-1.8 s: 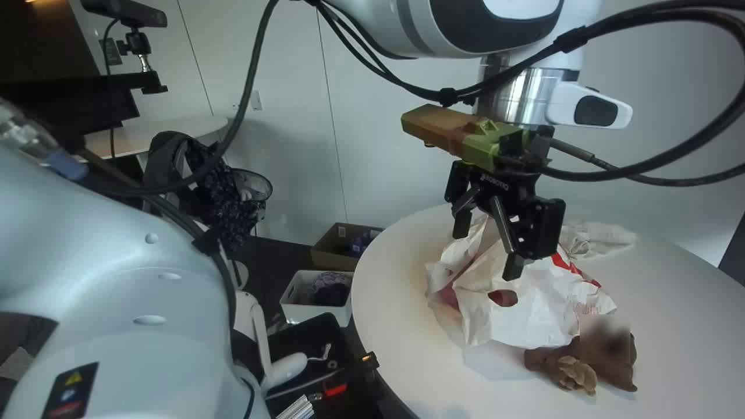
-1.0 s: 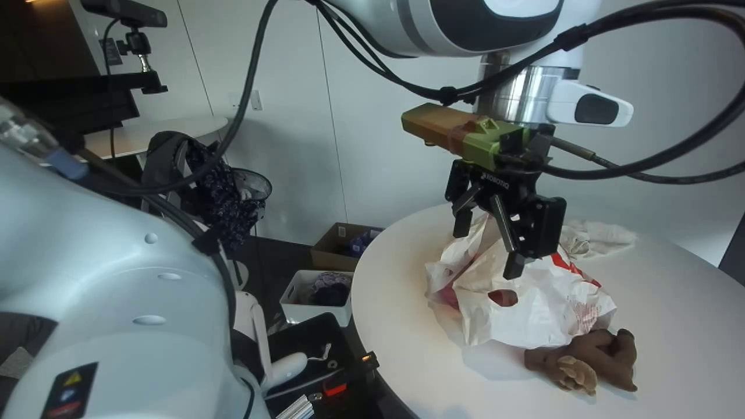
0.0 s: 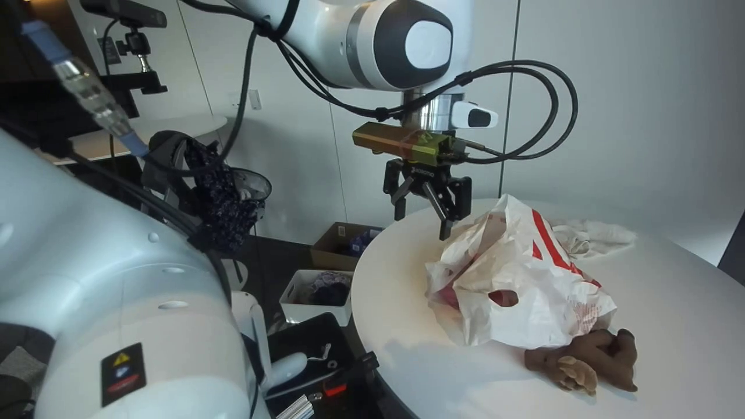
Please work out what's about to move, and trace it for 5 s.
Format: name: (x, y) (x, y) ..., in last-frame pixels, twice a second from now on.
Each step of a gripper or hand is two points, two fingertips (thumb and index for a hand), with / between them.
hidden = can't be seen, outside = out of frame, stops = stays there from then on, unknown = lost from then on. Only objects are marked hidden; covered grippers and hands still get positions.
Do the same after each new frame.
human hand: outside outside (26, 295)/(35, 301) outside outside (26, 348)/(37, 354) (39, 331)/(53, 335) (42, 332)/(56, 336) (38, 336)/(52, 341) (32, 344)/(45, 351) (29, 345)/(42, 353)
gripper: (445, 238)/(403, 221) (445, 245)/(404, 229) (451, 259)/(414, 244) (446, 251)/(414, 234) (465, 251)/(434, 232) (510, 279)/(475, 255) (531, 286)/(491, 267) (515, 265)/(478, 251) (508, 271)/(473, 255) (498, 280)/(466, 261) (487, 289)/(462, 272)

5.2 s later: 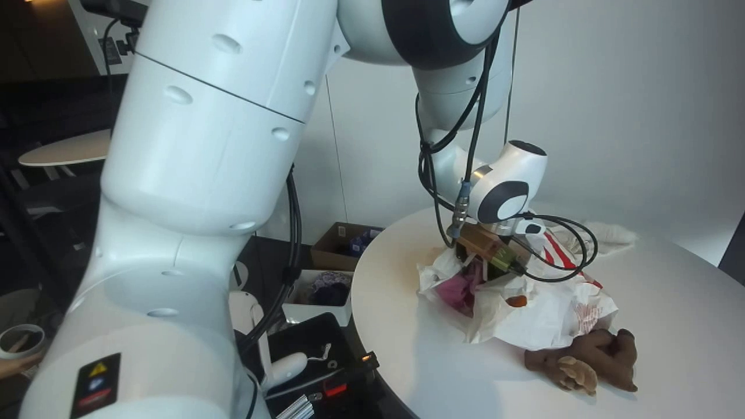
pink cloth: (461, 287) (459, 290) (455, 275) (452, 257) (453, 208) (432, 199) (424, 213) (401, 227) (393, 253) (393, 261) (393, 261)
human hand: (27, 345)/(41, 353) (16, 326)/(30, 331) outside outside outside outside outside outside outside outside outside
gripper: (482, 287)/(465, 275) (473, 282)/(470, 279) (458, 263)/(455, 261) (460, 227)/(457, 225) (444, 168)/(441, 167) (412, 154)/(409, 153) (409, 182)/(406, 181) (396, 198)/(394, 197) (395, 208)/(385, 205) (432, 202)/(404, 196) (474, 229)/(439, 217)

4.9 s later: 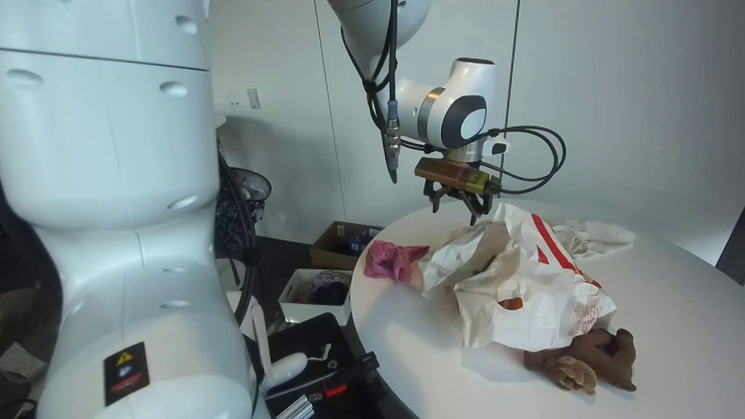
gripper: (471, 223)/(437, 212) (477, 254)/(440, 241) (500, 274)/(457, 269) (492, 262)/(451, 271) (480, 263)/(443, 271) (474, 271)/(438, 277) (481, 279)/(446, 286) (502, 290)/(467, 295) (498, 300)/(478, 302) (480, 305)/(473, 305) (438, 286)/(431, 283)

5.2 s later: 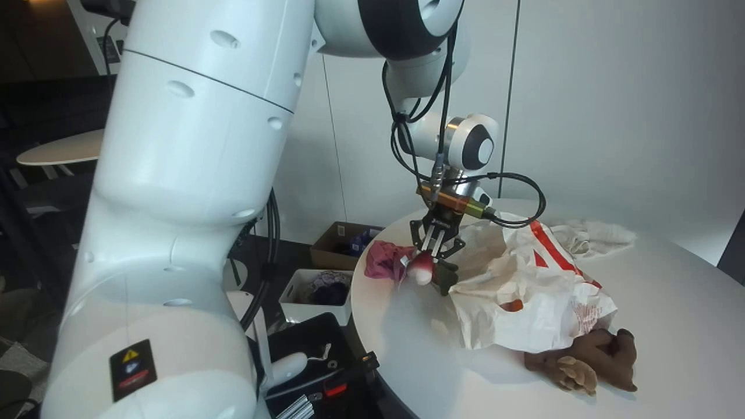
white and red plastic bag: (529, 286) (527, 281) (525, 275) (518, 277) (517, 276) (515, 275) (514, 274) (512, 275) stops
red plush radish with green leaves: (431, 272) (424, 253) (417, 233) (403, 244) (413, 256) (414, 253) (409, 243) (413, 241) (414, 240) (422, 244) (430, 249)
human hand: outside outside outside outside outside outside (14, 260)/(27, 268) (20, 266)/(34, 274) (19, 265)/(33, 272) (9, 272)/(21, 279) (8, 296)/(19, 302)
gripper: (427, 272)/(420, 269) (422, 244)/(416, 241) (411, 231)/(405, 229) (391, 238)/(385, 234) (416, 256)/(409, 254) (404, 249)/(397, 247) (407, 237)/(401, 235) (415, 235)/(410, 234) (420, 234)/(406, 229) (430, 230)/(402, 219) (445, 233)/(417, 220)

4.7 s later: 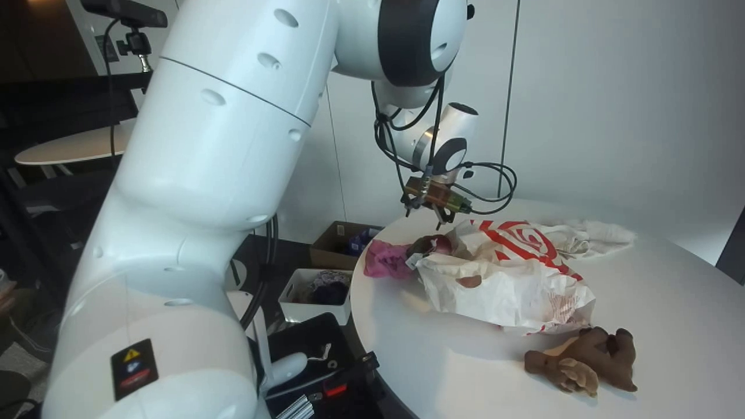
white and red plastic bag: (508, 278) (508, 278) (510, 279) (514, 280) (518, 282) (524, 284) (533, 287) stops
red plush radish with green leaves: (430, 248) (431, 249) (431, 250) (432, 253) (434, 255) (438, 259) (445, 263) stops
human hand: (4, 280)/(14, 286) (12, 309)/(25, 315) (30, 327)/(45, 333) (38, 338)/(52, 343) (42, 349)/(56, 353) (44, 359)/(57, 363) (45, 364)/(58, 369) (45, 360)/(58, 365) (45, 357)/(58, 361) (52, 357)/(63, 363) (51, 356)/(63, 362)
gripper: (436, 228)/(408, 216) (452, 245)/(423, 231) (482, 268)/(451, 255) (513, 278)/(480, 267) (525, 284)/(491, 274) (537, 285)/(502, 275) (549, 294)/(514, 282) (545, 292)/(524, 285) (548, 291)/(523, 283) (552, 286)/(517, 276) (553, 285)/(523, 279)

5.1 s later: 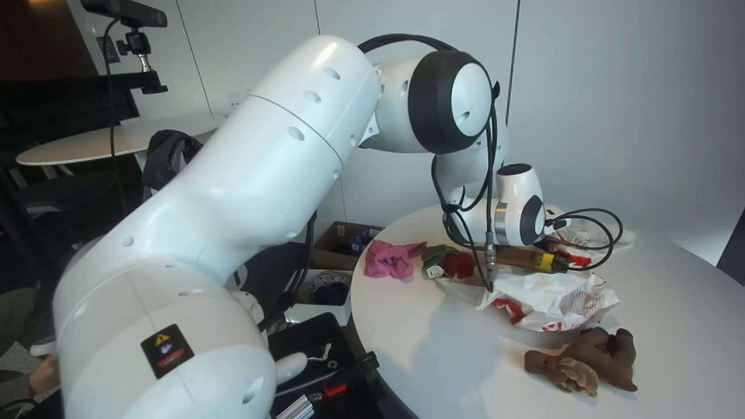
yellow tub with purple lid: hidden hidden hidden hidden (441, 314) (444, 320) (448, 327) (452, 335) stops
human hand: (51, 356)/(63, 362) (19, 331)/(31, 339) outside outside outside outside outside (26, 343)/(40, 353) outside outside outside
gripper: (552, 286)/(525, 280) (542, 285)/(526, 281) (503, 267)/(489, 262) (448, 252)/(434, 245) (441, 303)/(427, 294) (470, 323)/(443, 309) (468, 284)/(435, 266) (473, 254)/(444, 234) (493, 274)/(465, 253) (526, 294)/(493, 277) (542, 288)/(507, 274)

